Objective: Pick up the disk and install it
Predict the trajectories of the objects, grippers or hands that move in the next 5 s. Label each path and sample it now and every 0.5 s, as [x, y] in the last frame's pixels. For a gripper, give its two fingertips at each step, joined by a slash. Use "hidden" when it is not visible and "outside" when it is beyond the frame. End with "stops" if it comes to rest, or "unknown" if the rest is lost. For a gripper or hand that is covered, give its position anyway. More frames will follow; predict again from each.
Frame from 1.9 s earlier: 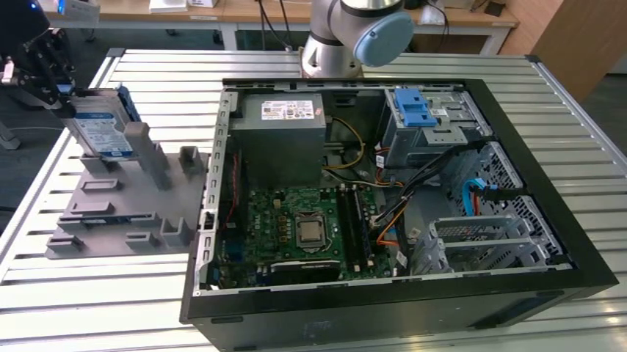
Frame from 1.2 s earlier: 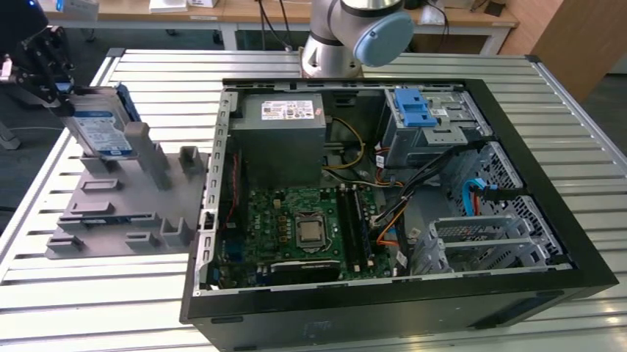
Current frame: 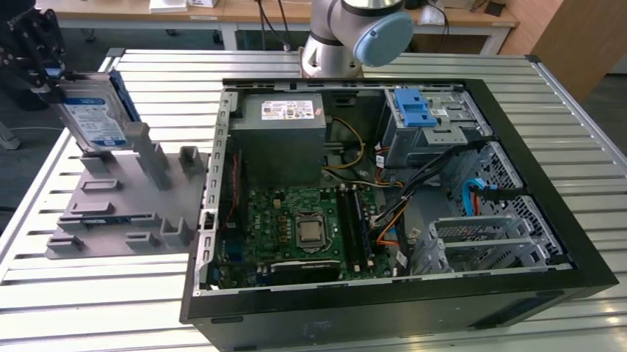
hard disk in blue caddy: [94, 111] [91, 106] [88, 101] [85, 96] [85, 96] [85, 95] [85, 95] [80, 88] [73, 80] [64, 67] [55, 53]
gripper: [66, 92]/[59, 104] [62, 86]/[55, 98] [58, 80]/[50, 92] [55, 74]/[46, 86] [54, 74]/[46, 85] [54, 74]/[46, 85] [54, 74]/[46, 85] [51, 69]/[42, 80] [43, 56]/[34, 68] [34, 42]/[24, 54] [23, 27]/[12, 38]

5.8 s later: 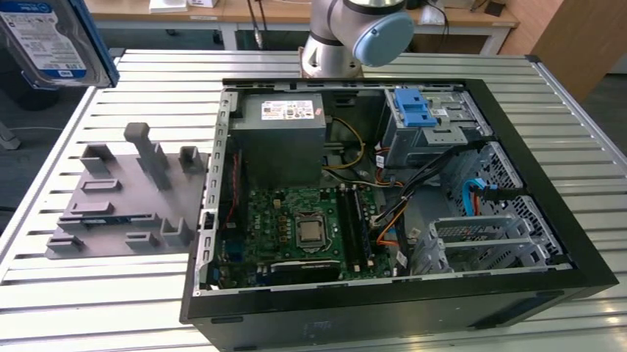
hard disk in blue caddy: [41, 31] [38, 29] [34, 26] [30, 23] [41, 25] [57, 27] [76, 28] [93, 30] [110, 32] [126, 33] [140, 36]
gripper: outside outside outside outside outside outside/[6, 1] outside/[28, 2] outside/[49, 4] outside/[68, 6] outside/[82, 9] [104, 1]/[95, 13]

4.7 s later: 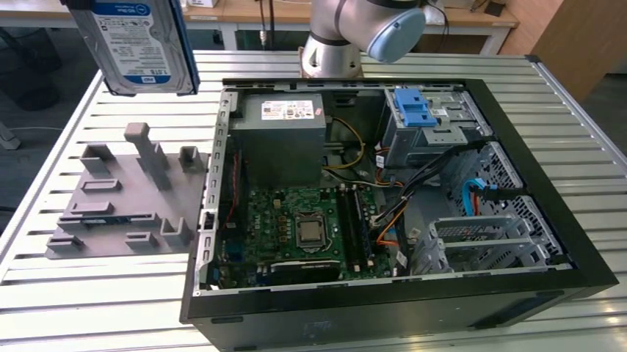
hard disk in blue caddy: [132, 34] [144, 38] [156, 41] [169, 44] [182, 47] [195, 50] [209, 53] [224, 56] [241, 58] [262, 60] [284, 61]
gripper: outside/[87, 11] [109, 2]/[100, 14] [121, 6]/[113, 18] [134, 9]/[126, 21] [146, 12]/[140, 25] [160, 15]/[154, 28] [174, 18]/[169, 32] [189, 21]/[185, 35] [206, 24]/[202, 38] [227, 26]/[225, 40] [250, 27]/[249, 41]

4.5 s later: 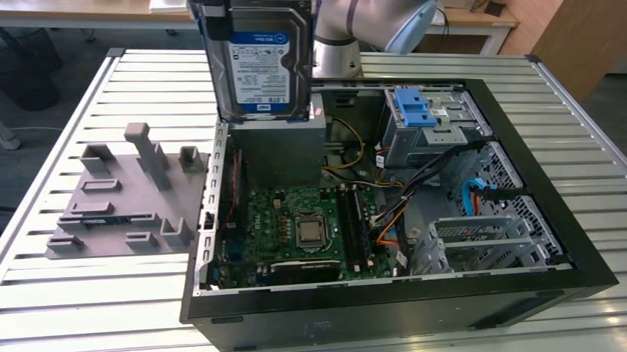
hard disk in blue caddy: [262, 60] [284, 61] [306, 62] [329, 64] [343, 66] [349, 66] [350, 66] [350, 66] [350, 71] [351, 78] [355, 86]
gripper: [227, 26]/[225, 40] [250, 27]/[249, 41] [272, 29]/[272, 43] [294, 31]/[295, 45] [309, 34]/[311, 48] [313, 35]/[316, 49] [314, 35]/[316, 49] [314, 35]/[316, 49] [314, 36]/[316, 51] [315, 46]/[318, 62] [318, 54]/[320, 70]

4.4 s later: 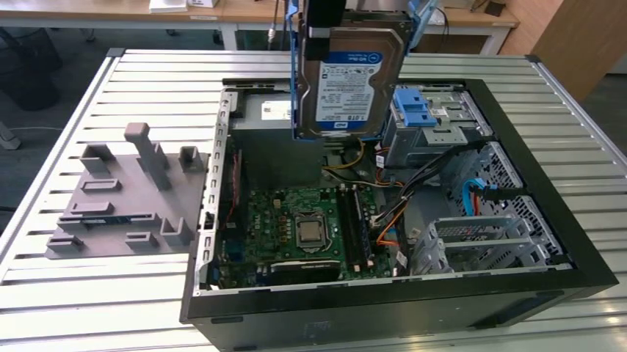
hard disk in blue caddy: [351, 76] [354, 84] [358, 93] [361, 101] [365, 109] [372, 117] [379, 125] [385, 136] [395, 143] [403, 150] [409, 157]
gripper: [315, 44]/[317, 59] [317, 54]/[319, 70] [326, 55]/[329, 71] [328, 60]/[331, 77] [330, 74]/[333, 92] [333, 85]/[336, 103] [344, 92]/[348, 111] [347, 103]/[351, 123] [355, 114]/[360, 134] [367, 118]/[373, 139] [372, 123]/[378, 145]

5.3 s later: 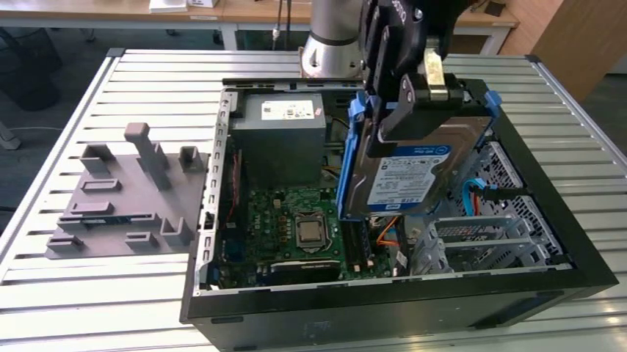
hard disk in blue caddy: [412, 160] [422, 165] [433, 169] [447, 171] [453, 173] [458, 176] [461, 181] [474, 181] [486, 182] [495, 182] [502, 181]
gripper: [374, 130]/[380, 152] [380, 136]/[387, 159] [395, 138]/[403, 161] [410, 141]/[419, 164] [418, 142]/[427, 165] [418, 144]/[428, 167] [422, 151]/[431, 175] [437, 152]/[448, 176] [454, 152]/[466, 176] [458, 152]/[470, 176] [464, 152]/[476, 175]

